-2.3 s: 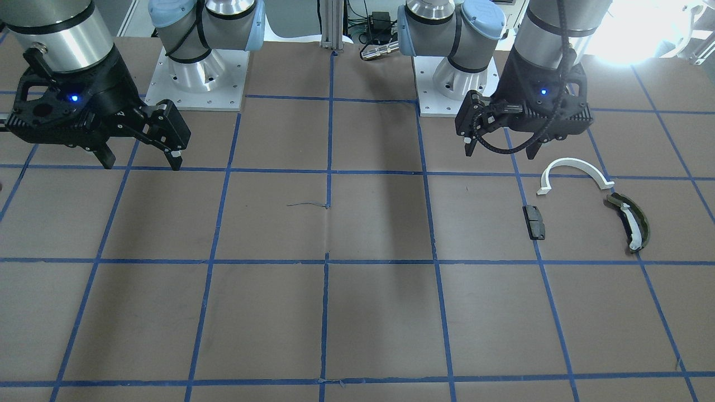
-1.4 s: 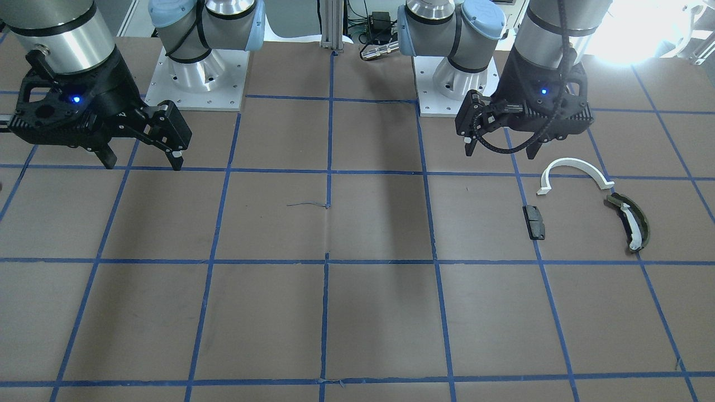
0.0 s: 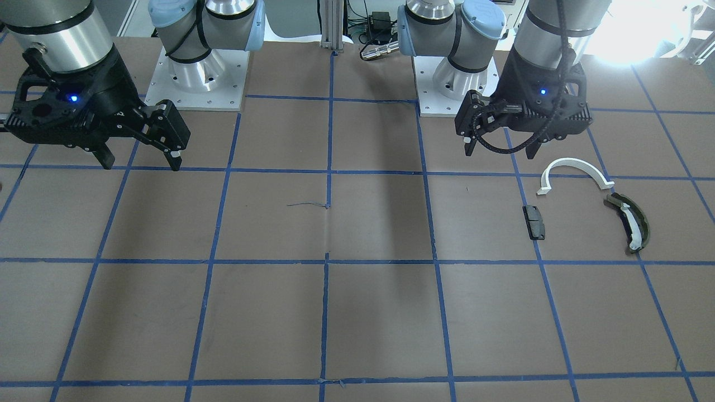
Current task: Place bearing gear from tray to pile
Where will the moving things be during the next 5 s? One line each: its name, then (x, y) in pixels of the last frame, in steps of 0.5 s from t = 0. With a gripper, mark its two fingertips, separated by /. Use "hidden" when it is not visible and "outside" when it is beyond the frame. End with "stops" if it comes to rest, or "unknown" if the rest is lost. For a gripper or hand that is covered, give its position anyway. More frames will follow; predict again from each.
robot's right gripper: (176, 166)/(114, 165) (174, 165)/(112, 164) (171, 163)/(109, 161) (139, 162)/(75, 157) outside outside outside outside outside outside outside

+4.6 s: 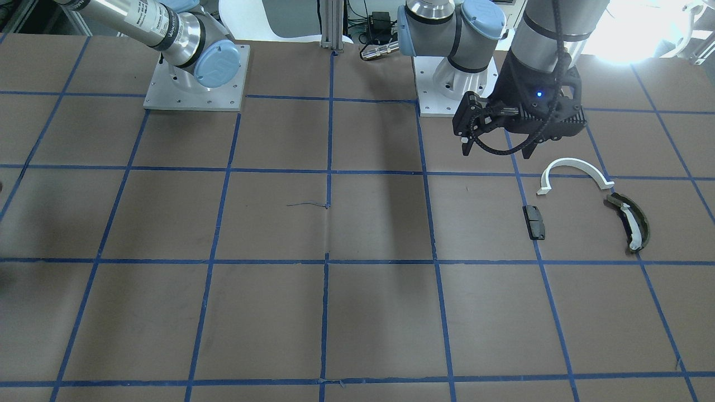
robot's left gripper: (521, 155)/(467, 153) (520, 157)/(466, 154) (520, 158)/(466, 155) (520, 158)/(466, 155) (522, 161)/(468, 157) (520, 160)/(466, 157) (519, 165)/(466, 162) (495, 198)/(445, 196) (409, 251)/(364, 249) (358, 265)/(316, 265) (349, 265)/(312, 266)
robot's right gripper: outside outside outside (128, 275)/(115, 282) (278, 272)/(267, 275) (333, 259)/(323, 261) (335, 255)/(302, 261) (267, 212)/(216, 215) (218, 164)/(161, 163) (223, 147)/(166, 145) (224, 144)/(167, 142)

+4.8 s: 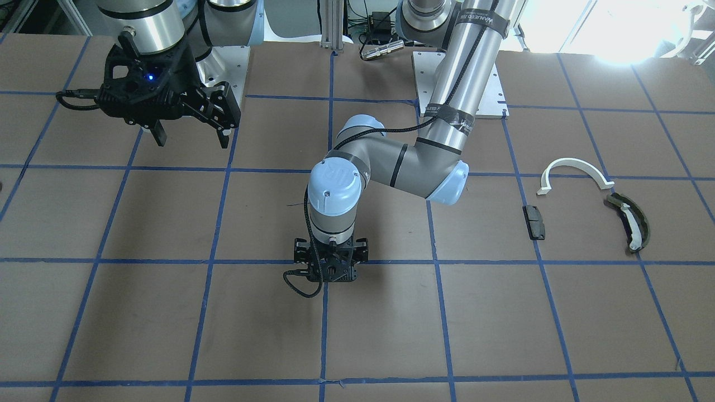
robot's left gripper: (350, 267)/(311, 267) (347, 265)/(315, 265) (343, 262)/(318, 262) (339, 262)/(322, 262) (339, 262)/(326, 262) (414, 259)/(400, 259) (507, 233)/(493, 233) (569, 209)/(556, 209) (572, 209)/(560, 208) (584, 227)/(557, 224) (548, 247)/(506, 244)
robot's right gripper: (223, 144)/(166, 142) (225, 144)/(168, 142) (226, 144)/(170, 142) (226, 144)/(170, 142) (226, 144)/(170, 142) (221, 146)/(164, 144) (112, 156)/(47, 154) outside outside outside outside

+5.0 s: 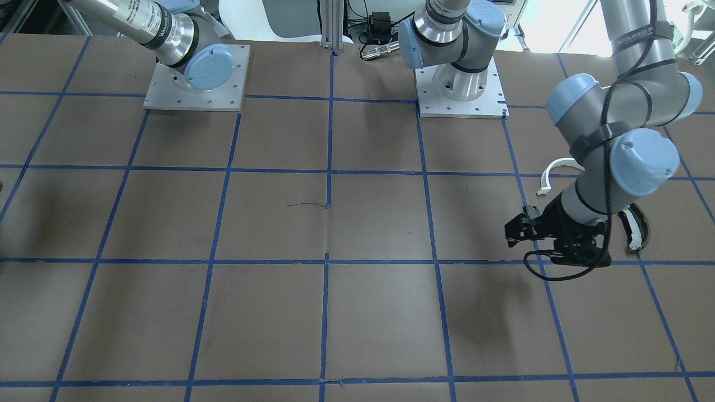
robot's left gripper: (554, 247)/(512, 243) (461, 243)/(419, 243) (420, 233)/(378, 236) (414, 235)/(373, 237) (412, 235)/(371, 238) (411, 236)/(370, 239) (404, 234)/(364, 237) (404, 234)/(364, 236) (403, 238)/(363, 240) (400, 239)/(360, 242) (361, 241)/(320, 244)
robot's right gripper: outside outside outside outside outside (42, 261)/(27, 265) (231, 254)/(220, 255) (303, 255)/(293, 255) (322, 250)/(308, 248) (321, 257)/(281, 252) (264, 220)/(215, 217)

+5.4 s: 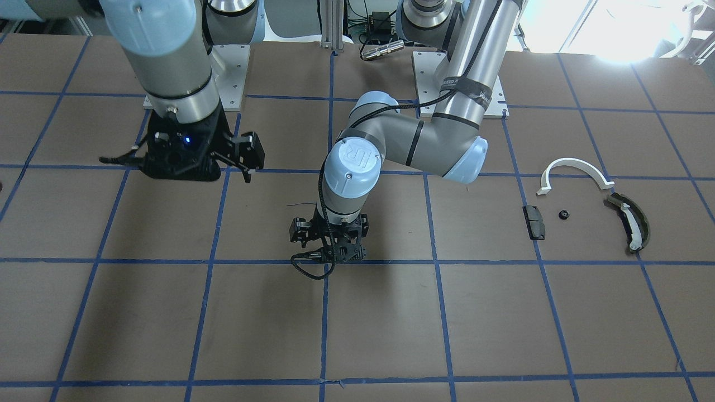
robot's left gripper: (339, 244)/(300, 246) (336, 252)/(298, 256) (328, 255)/(303, 258) (322, 256)/(311, 257) (353, 256)/(342, 256) (482, 250)/(470, 250) (593, 231)/(583, 229) (590, 213)/(582, 211) (585, 213)/(576, 211) (584, 216)/(573, 214) (598, 220)/(572, 216)
robot's right gripper: (240, 157)/(184, 156) (222, 129)/(164, 128) stops

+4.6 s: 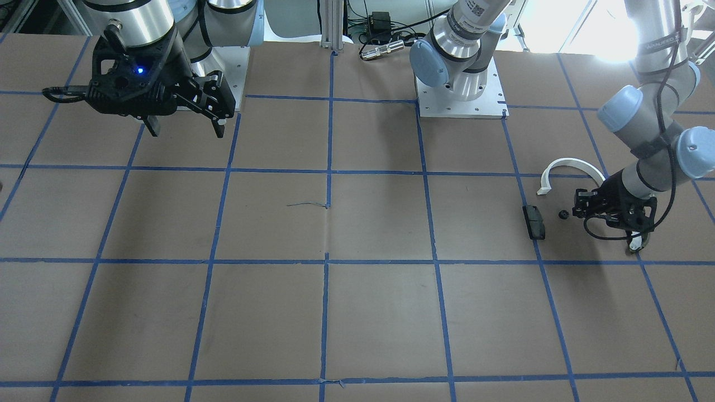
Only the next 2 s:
robot's left gripper: (585, 216)/(573, 214) (599, 221)/(571, 217) (563, 227)/(524, 226) (524, 172)/(473, 173) (511, 139)/(458, 139)

